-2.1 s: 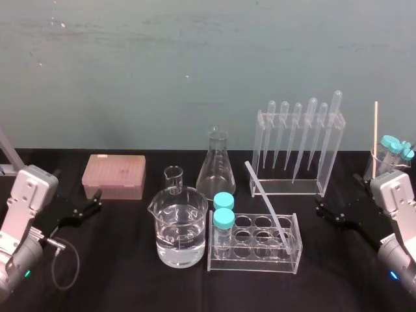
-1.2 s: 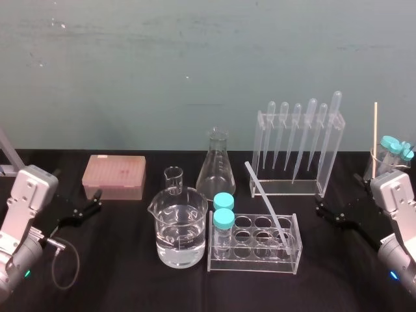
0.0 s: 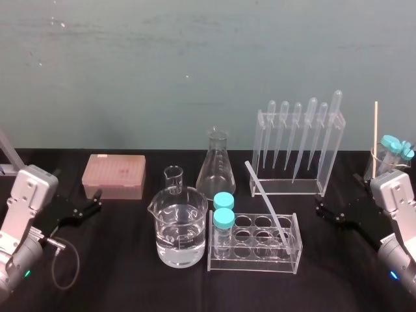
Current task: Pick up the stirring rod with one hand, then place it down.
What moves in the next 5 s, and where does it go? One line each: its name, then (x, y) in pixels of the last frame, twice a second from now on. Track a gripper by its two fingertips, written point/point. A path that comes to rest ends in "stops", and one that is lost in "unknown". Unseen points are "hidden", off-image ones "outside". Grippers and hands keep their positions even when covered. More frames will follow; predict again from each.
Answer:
translucent stirring rod: (268, 208) (268, 208) (268, 208) (268, 208) (268, 208) (269, 208) (269, 207) (269, 207) (270, 205) (270, 205) (272, 181)
robot's right gripper: (316, 195)/(351, 177) (322, 175)/(360, 159) (298, 137)/(336, 120) (245, 160)/(275, 138) (232, 183)/(258, 167) (233, 189)/(259, 173) (233, 190)/(259, 174) (239, 187)/(253, 178) (247, 184)/(250, 182) (247, 183)/(249, 182) (253, 157)/(255, 156)

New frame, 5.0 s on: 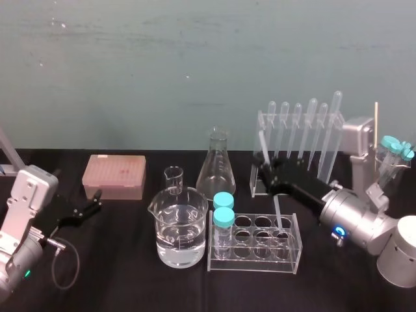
translucent stirring rod: (272, 181) (281, 150) (287, 164) stops
robot's right gripper: (253, 157)/(255, 156) (267, 122)/(270, 120) (272, 137)/(275, 135) stops

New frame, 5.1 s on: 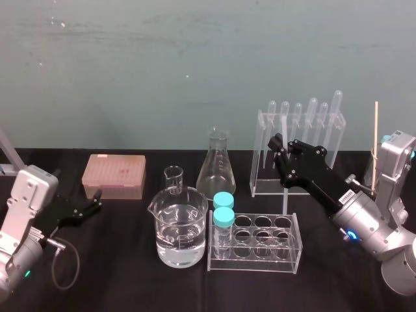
translucent stirring rod: (285, 165) (281, 171) (278, 182) (275, 194) (273, 198) (271, 203) stops
robot's right gripper: (271, 138)/(273, 136) (266, 144)/(268, 142) (260, 158)/(262, 156) (254, 171)/(257, 170) (254, 172)/(257, 170) (248, 173)/(260, 165) (242, 178)/(265, 160) (243, 148)/(272, 126) (291, 149)/(326, 134) (296, 185)/(329, 172) (295, 183)/(329, 170)

